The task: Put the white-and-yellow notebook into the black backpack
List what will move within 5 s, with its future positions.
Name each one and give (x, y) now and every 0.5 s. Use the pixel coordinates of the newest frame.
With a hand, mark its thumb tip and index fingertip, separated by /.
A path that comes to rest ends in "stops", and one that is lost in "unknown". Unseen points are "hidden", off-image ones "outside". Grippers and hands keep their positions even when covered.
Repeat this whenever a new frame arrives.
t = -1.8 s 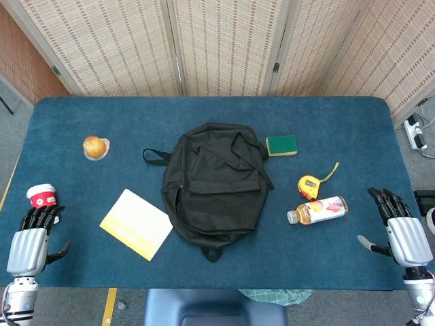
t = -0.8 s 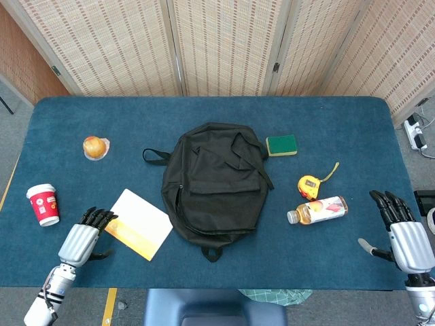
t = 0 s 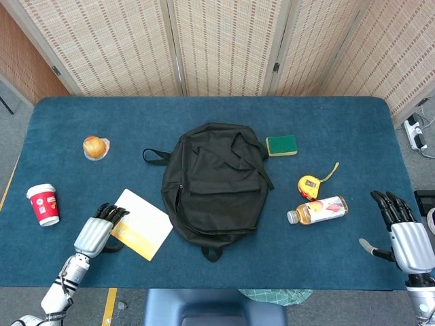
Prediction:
white-and-yellow notebook: (137, 225) (138, 224) (144, 219) (144, 216) (143, 215) (134, 215) (126, 210) (124, 210) (125, 209) (136, 215) (167, 229)
left robot hand: (123, 245)/(130, 213) (126, 243)/(134, 211) (132, 236)/(137, 211) (133, 232)/(136, 214) (131, 230)/(132, 221) (122, 231)/(122, 224) (112, 231)/(111, 224) (108, 233)/(107, 225) (109, 232)/(108, 225) (119, 237)/(118, 230) (144, 246)/(145, 240)
right robot hand: (360, 240)/(371, 192) (360, 240)/(371, 192) (359, 240)/(370, 193) (361, 240)/(372, 193) (362, 241)/(374, 193) (351, 242)/(358, 196) (301, 246)/(294, 207) (251, 238)/(239, 207) (242, 226)/(231, 200) (231, 206)/(226, 191) (222, 178)/(218, 167)

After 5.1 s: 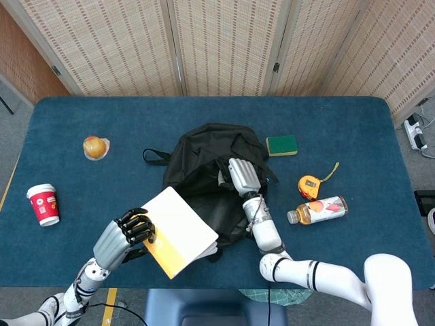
white-and-yellow notebook: (175, 232) (203, 228) (212, 227) (212, 223) (211, 202) (215, 205) (211, 197) (207, 189) (209, 182) (208, 187) (209, 188)
left robot hand: (150, 248)/(152, 242) (179, 241)/(181, 235) (194, 239)/(196, 232) (195, 234)/(198, 228) (190, 212)/(194, 204) (203, 223)/(207, 217) (203, 209)/(207, 201) (198, 198)/(201, 189) (199, 191)/(200, 179) (198, 192)/(197, 177) (190, 203)/(192, 186)
right robot hand: (220, 172)/(217, 161) (210, 169)/(210, 158) (211, 165)/(210, 153) (210, 166)/(209, 152) (209, 170)/(208, 158) (207, 171)/(206, 159) (205, 174)/(203, 162) (206, 175)/(205, 164) (205, 176)/(204, 164) (207, 172)/(207, 161) (212, 167)/(211, 156)

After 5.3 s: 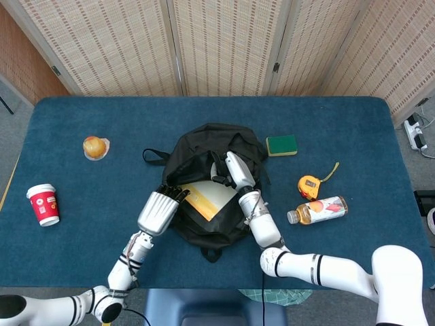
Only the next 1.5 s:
left robot hand: (185, 210)/(190, 192) (136, 216)/(140, 189) (97, 211)/(95, 183) (72, 217)/(68, 189)
right robot hand: (214, 164)/(213, 153) (216, 184)/(216, 165) (244, 217)/(240, 172) (309, 218)/(294, 179)

